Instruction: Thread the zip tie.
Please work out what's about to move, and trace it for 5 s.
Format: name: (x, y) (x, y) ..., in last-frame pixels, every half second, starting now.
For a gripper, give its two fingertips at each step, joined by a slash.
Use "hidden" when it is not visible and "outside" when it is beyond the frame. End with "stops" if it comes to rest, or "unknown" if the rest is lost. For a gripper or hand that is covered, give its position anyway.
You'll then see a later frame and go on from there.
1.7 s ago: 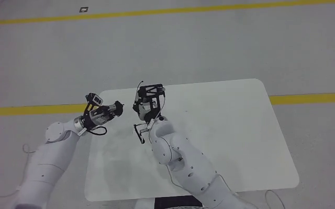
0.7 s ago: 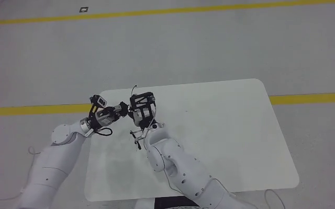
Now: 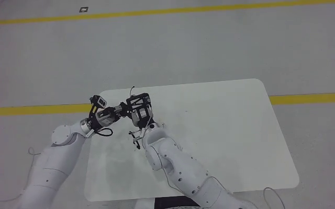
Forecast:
black zip tie: (130, 97) (130, 96) (129, 96) (128, 97) (126, 98) (126, 98) (128, 99) (128, 100) (128, 101) stops
robot's right gripper: (130, 98)/(131, 98) (129, 98)/(129, 98) (129, 97)/(130, 97) (128, 98)/(128, 98) (126, 99)/(127, 99) (125, 100)/(126, 100) (128, 100)/(129, 100) (128, 101)/(128, 101) (128, 103)/(128, 102) (129, 103)/(129, 103) (125, 105)/(132, 102)

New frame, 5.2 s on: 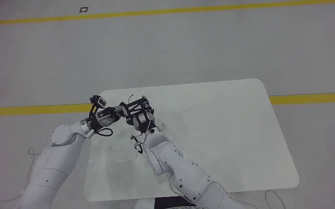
black zip tie: (129, 104) (129, 104) (121, 95) (117, 93) (120, 93) (126, 92) stops
small black plastic part: (124, 107) (124, 107) (118, 101) (115, 100) (117, 100) (123, 100) stops
robot's left gripper: (128, 106)/(128, 106) (128, 106)/(128, 105) (119, 99)/(119, 99) (119, 99)/(119, 99) (120, 98)/(120, 98) (127, 99)/(127, 99) stops
robot's right gripper: (122, 108)/(143, 99) (120, 110)/(153, 96) (128, 108)/(157, 87) (127, 110)/(154, 86) (128, 117)/(148, 90) (128, 121)/(147, 93) (128, 121)/(147, 93) (126, 121)/(146, 93) (126, 112)/(137, 99) (124, 109)/(134, 96) (127, 103)/(130, 99)

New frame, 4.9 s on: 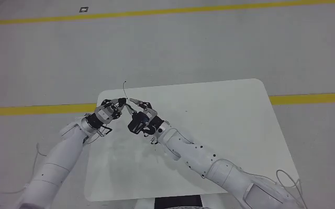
black zip tie: (125, 92) (126, 95) (126, 96) (127, 96) (127, 96) (128, 97) (132, 98) (136, 98) (137, 99) (137, 102) (138, 102)
robot's right gripper: (126, 105)/(132, 97) (132, 99)/(132, 99) (133, 100)/(133, 100) (128, 105)/(136, 95) (129, 101)/(131, 98) (132, 99)/(132, 99) (138, 99)/(138, 98) (141, 99)/(142, 98) (143, 99)/(143, 98) (148, 98)/(148, 98) (162, 94)/(164, 92)

